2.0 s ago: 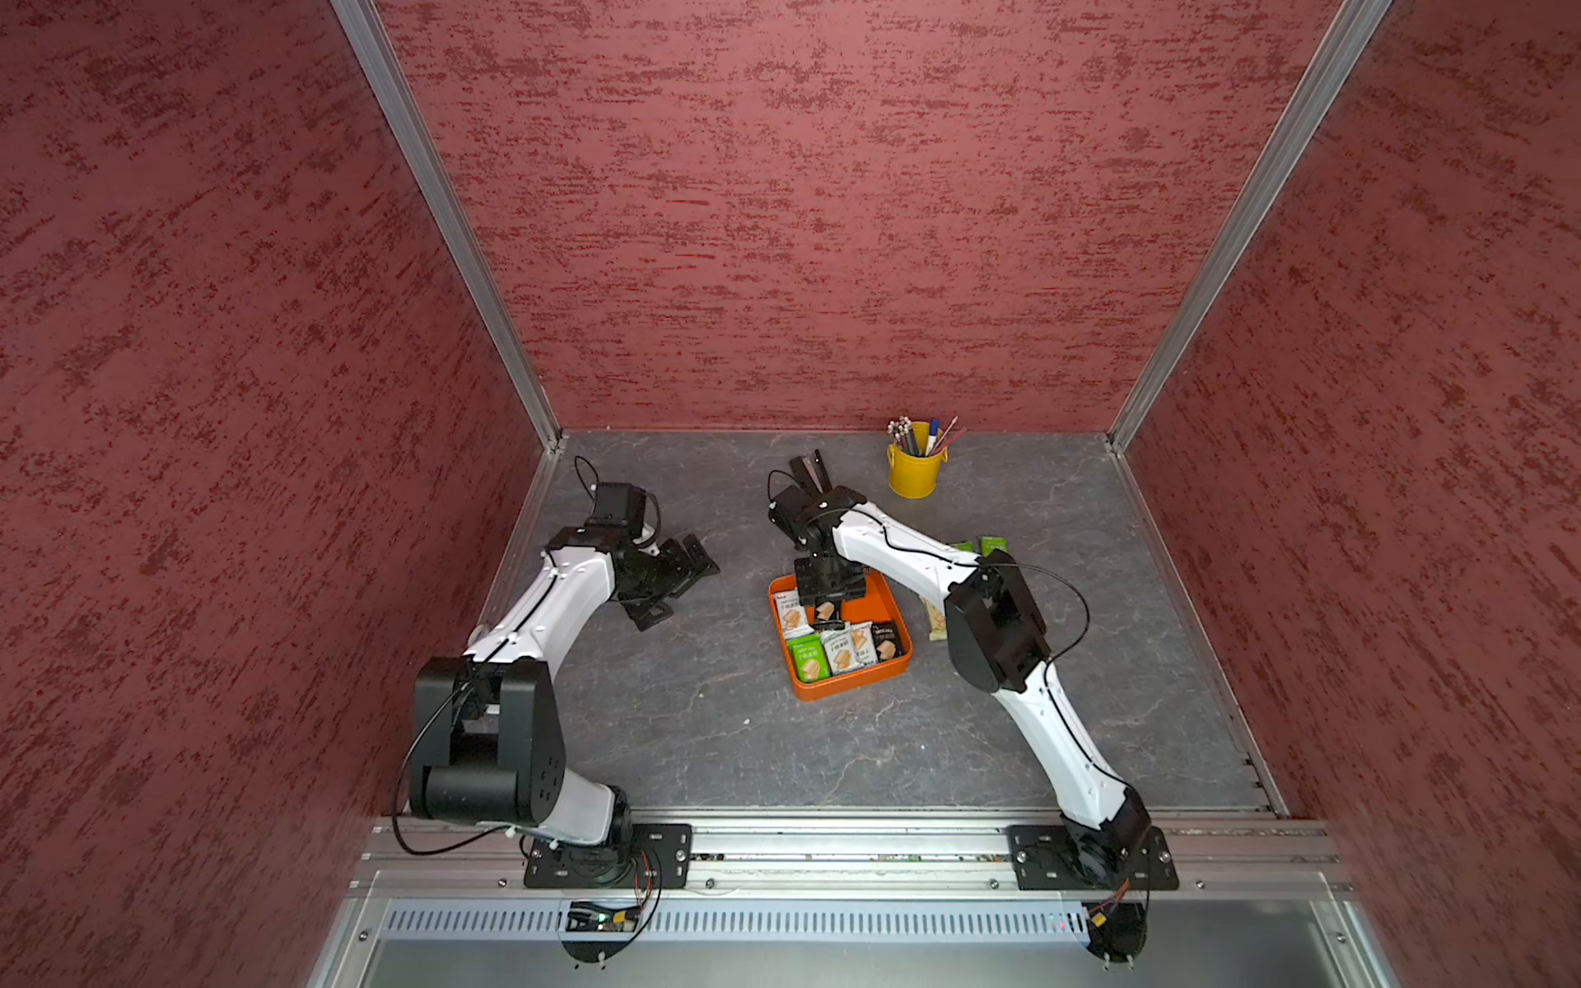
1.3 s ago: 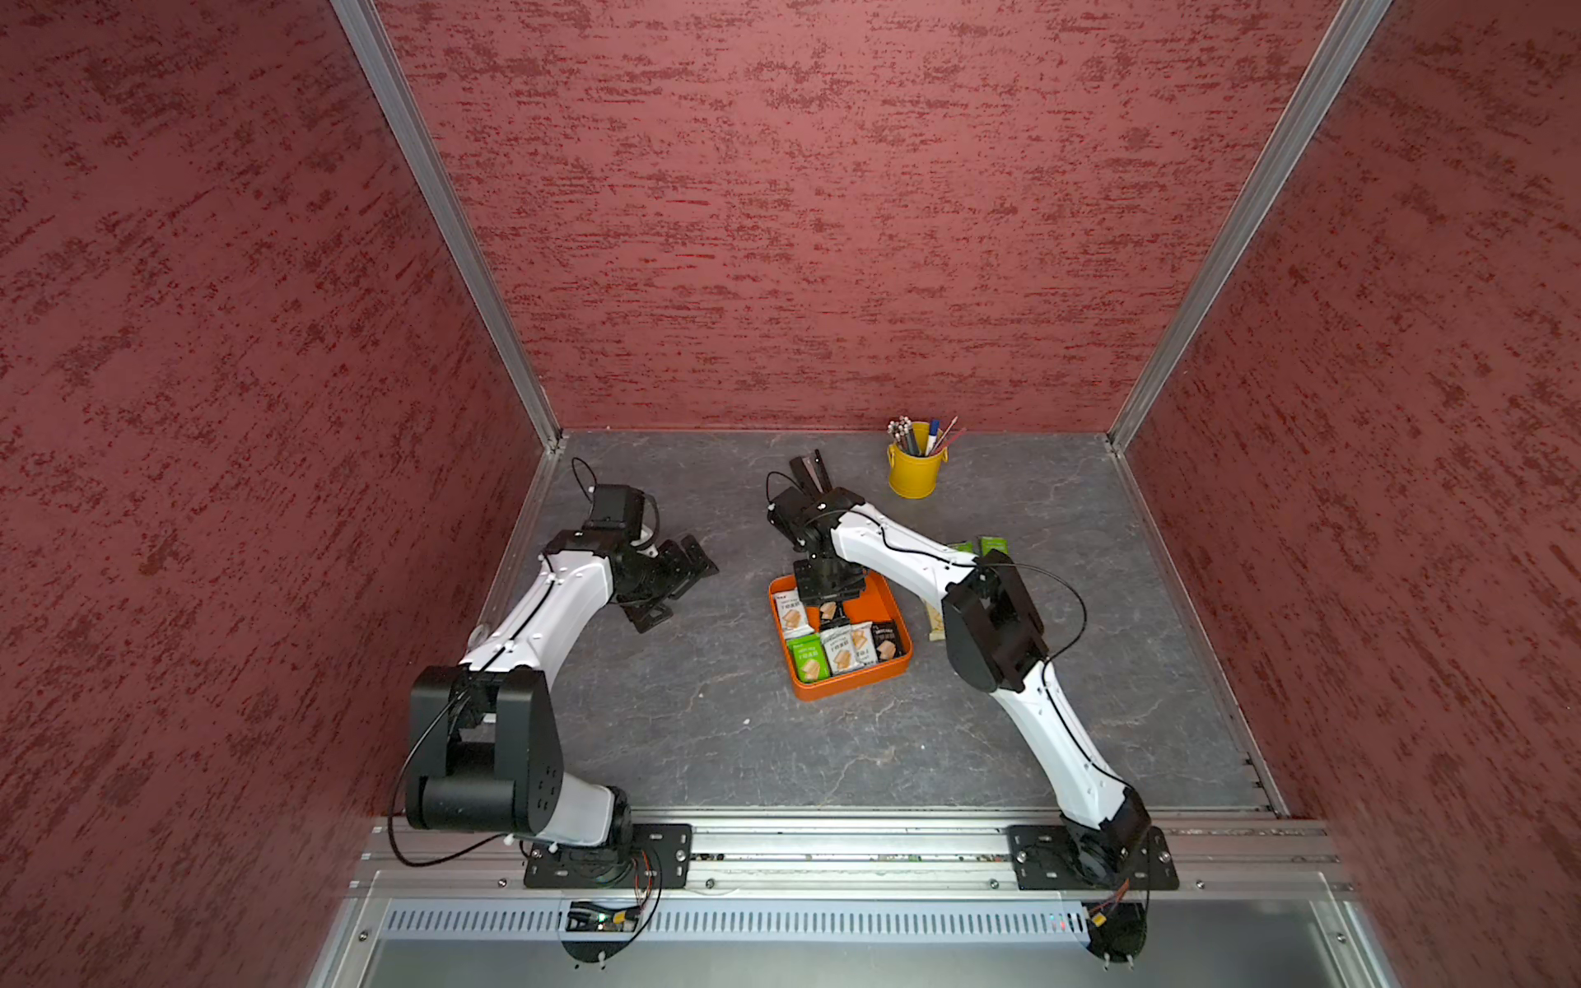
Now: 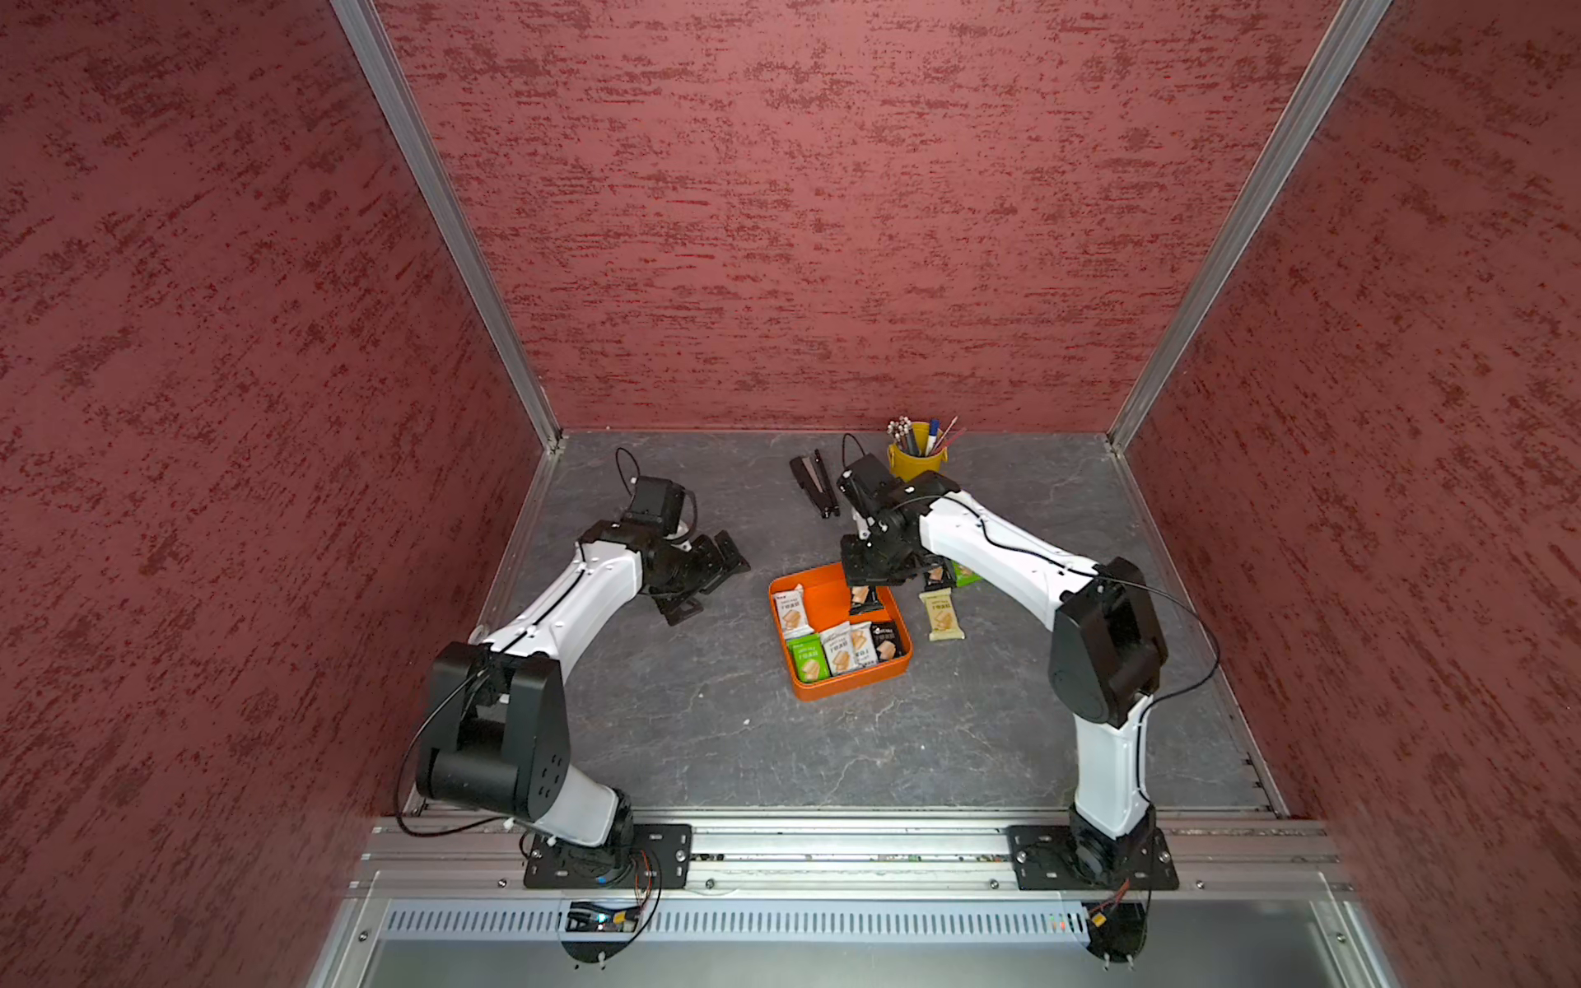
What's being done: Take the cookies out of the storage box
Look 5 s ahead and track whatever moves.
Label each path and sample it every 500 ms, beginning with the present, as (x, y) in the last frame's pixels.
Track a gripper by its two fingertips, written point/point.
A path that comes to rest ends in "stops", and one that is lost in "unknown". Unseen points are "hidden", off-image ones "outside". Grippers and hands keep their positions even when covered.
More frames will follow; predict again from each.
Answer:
black cookie packet: (862, 593) (913, 592) (958, 598) (970, 604) stops
robot's left gripper: (703, 606)/(749, 568) (734, 587)/(781, 554) (747, 585)/(796, 554) (749, 590)/(801, 560) (753, 590)/(806, 560) (753, 600)/(803, 567) (731, 602)/(775, 563) (715, 598)/(758, 559) stops
robot's right gripper: (850, 581)/(871, 581) (909, 577)/(929, 580) (956, 583)/(970, 589) (977, 594)/(990, 600) (974, 586)/(993, 595) (895, 581)/(921, 584) (850, 627)/(875, 626) (834, 644)/(857, 644) (828, 646)/(850, 646) (829, 644)/(840, 644) (835, 629)/(845, 629)

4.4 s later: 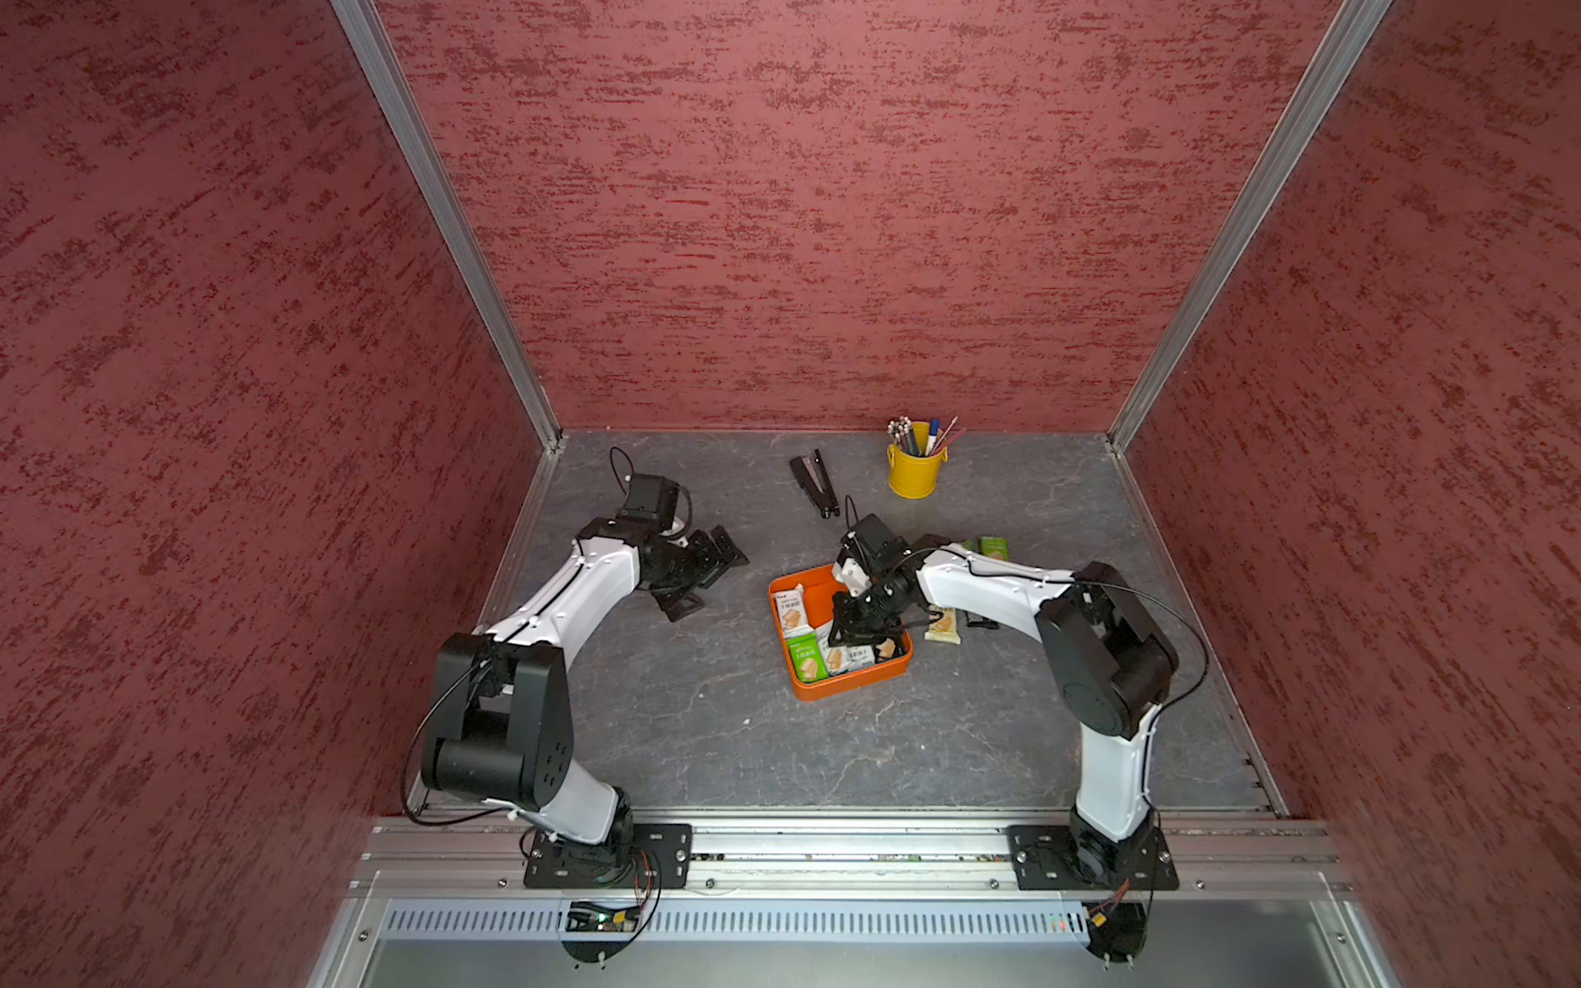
white cookie packet: (835, 647) (835, 637) (833, 635) (831, 635) (829, 635) (835, 623) (855, 595) (963, 580) (1023, 593) (1015, 605) (1016, 607)
robot's left gripper: (704, 601)/(747, 561) (704, 603)/(746, 563) (704, 603)/(746, 563) (703, 603)/(745, 562) (702, 600)/(744, 560) (701, 601)/(744, 561) (712, 601)/(756, 561) (747, 590)/(795, 557) (764, 597)/(815, 567) stops
robot's right gripper: (830, 644)/(840, 645) (835, 634)/(845, 634) (836, 627)/(846, 627) (829, 634)/(840, 634) (821, 631)/(830, 632) (824, 630)/(832, 630) (856, 590)/(863, 591) (963, 572)/(971, 575) (1026, 584)/(1033, 589) (1018, 595)/(1025, 601) (1024, 601)/(1043, 612)

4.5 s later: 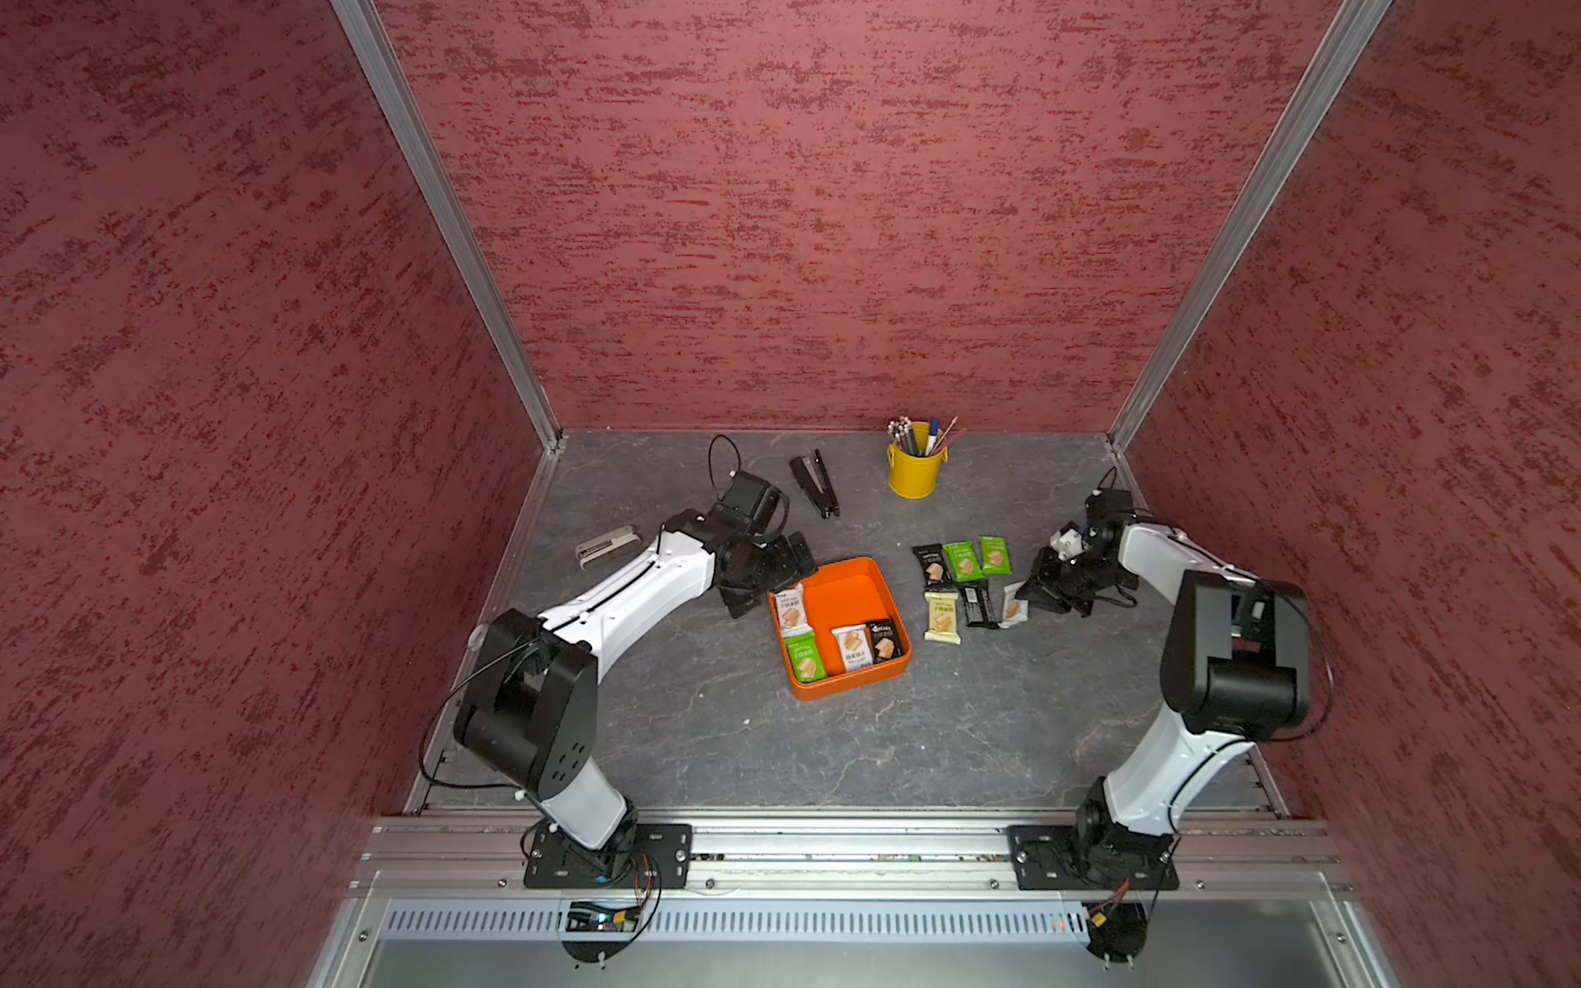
white cookie packet: (852, 647) (852, 647) (852, 647) (852, 647) (852, 647) (852, 647) (852, 647) (849, 649) (855, 630) (890, 625) (942, 669)
robot's left gripper: (763, 600)/(815, 571) (760, 598)/(812, 568) (751, 594)/(802, 565) (721, 598)/(771, 569) (702, 611)/(747, 575) (700, 613)/(746, 578) (700, 612)/(745, 578) (699, 614)/(745, 579) (698, 614)/(745, 579) (738, 616)/(787, 586) (772, 608)/(823, 580)
robot's right gripper: (1018, 595)/(1025, 601) (1024, 601)/(1043, 612) (980, 588)/(1004, 598) (858, 613)/(891, 616) (831, 638)/(870, 637) (834, 644)/(870, 641) (835, 648)/(869, 644) (838, 645)/(862, 643) (827, 612)/(852, 609) (889, 589)/(915, 588) (947, 651)/(973, 650)

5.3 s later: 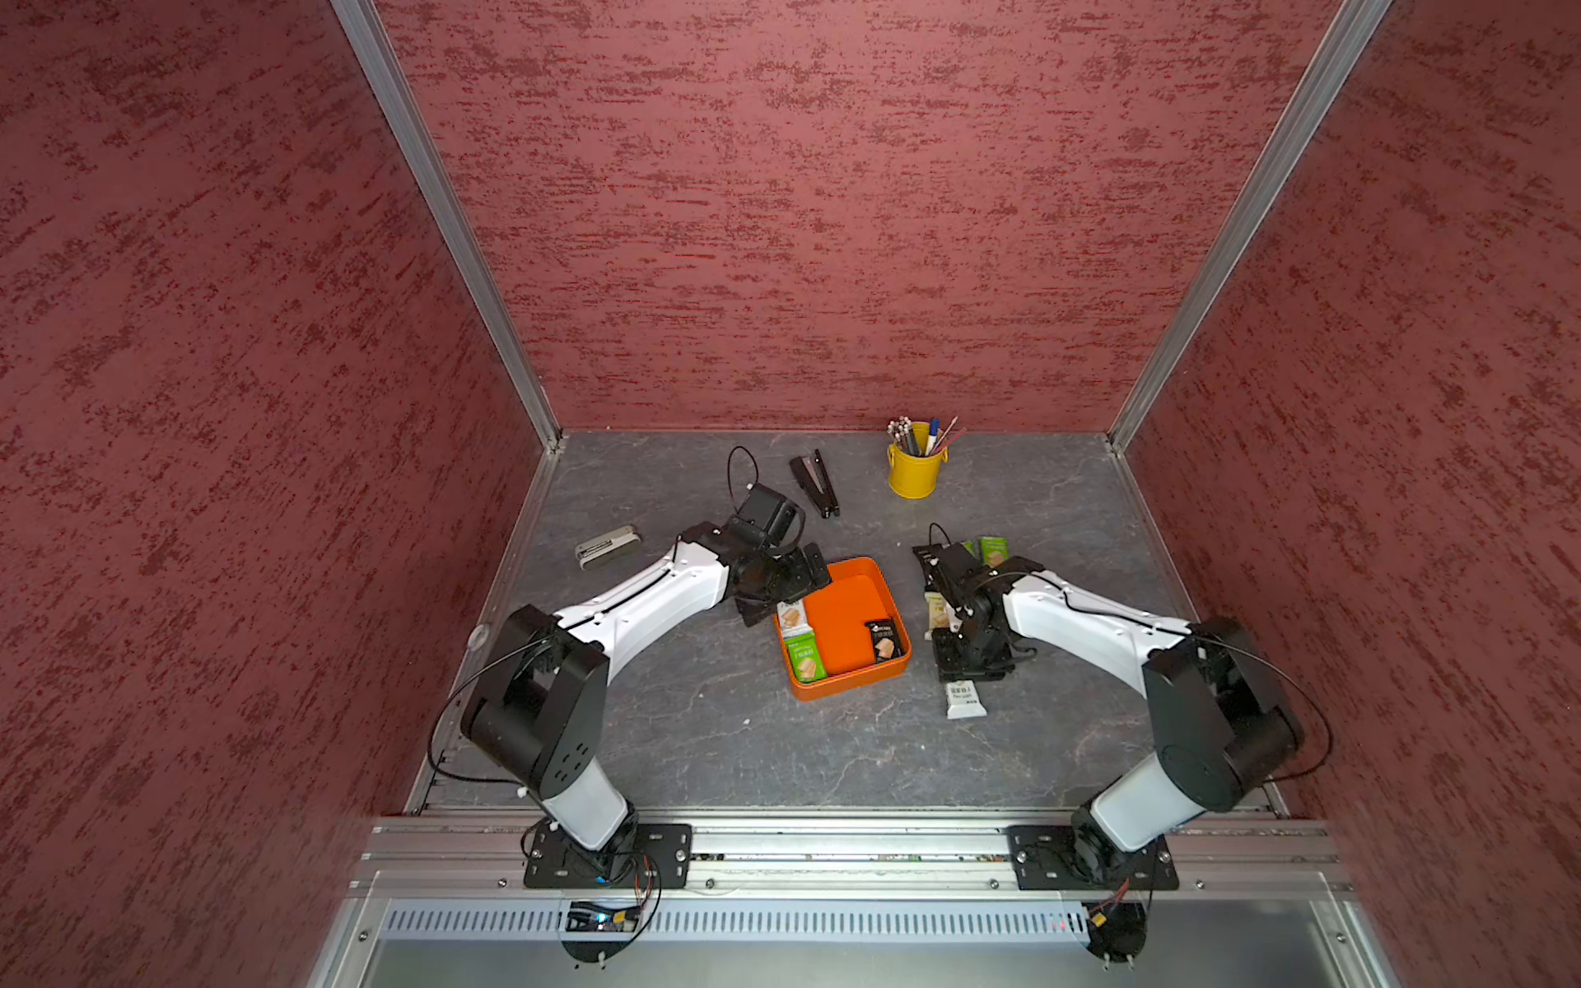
black cookie packet: (884, 640) (884, 640) (884, 640) (867, 646) (862, 647) (862, 647) (862, 648) (855, 650) (837, 647) stops
robot's left gripper: (777, 609)/(829, 581) (778, 601)/(832, 576) (771, 585)/(826, 568) (745, 597)/(796, 575) (788, 619)/(841, 608) (830, 647)/(882, 643) (832, 646)/(872, 643) (825, 646)/(870, 645) (800, 637)/(847, 636) (815, 644)/(861, 639) (820, 646)/(860, 642)
robot's right gripper: (944, 679)/(969, 679) (929, 678)/(960, 678) (917, 652)/(952, 657) (893, 653)/(928, 658) (900, 616)/(935, 618) (944, 597)/(978, 600) stops

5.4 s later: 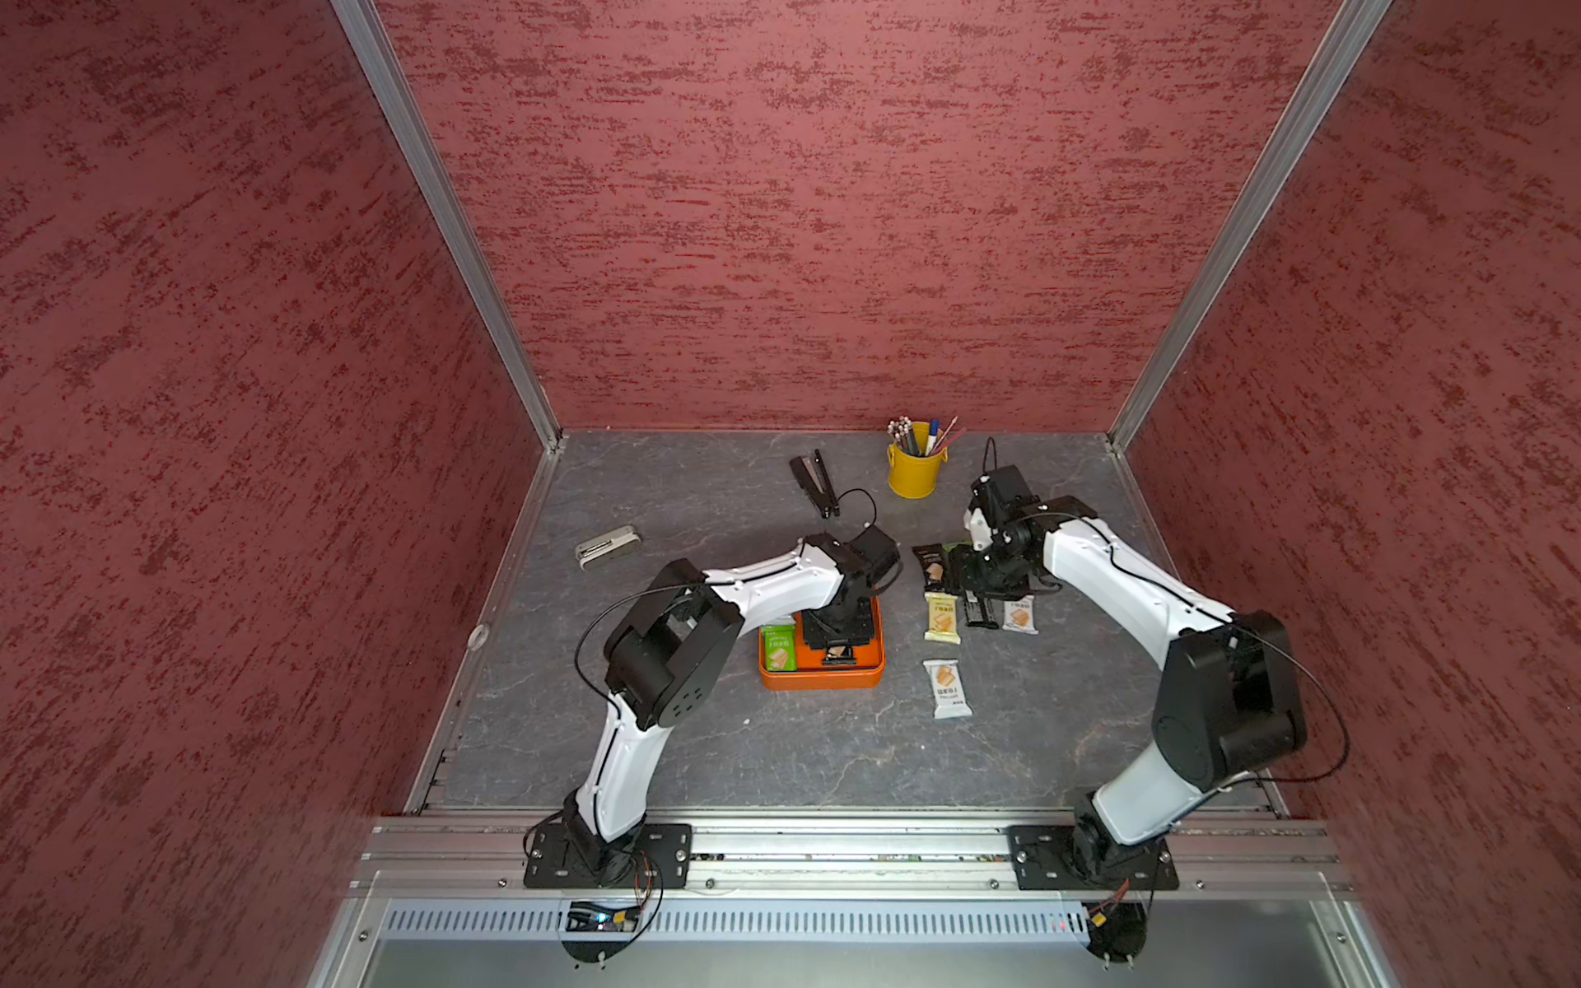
black cookie packet: (837, 647) (840, 647) (808, 600) (778, 563) (751, 563) (725, 563) stops
robot's left gripper: (828, 645)/(853, 642) (830, 644)/(852, 641) (823, 603)/(846, 598) (758, 556)/(780, 550) (704, 551)/(724, 544) (704, 564)/(728, 556) (701, 570)/(742, 554) (778, 590)/(825, 578) (789, 608)/(838, 604) (775, 617)/(824, 617) (794, 623)/(843, 622)

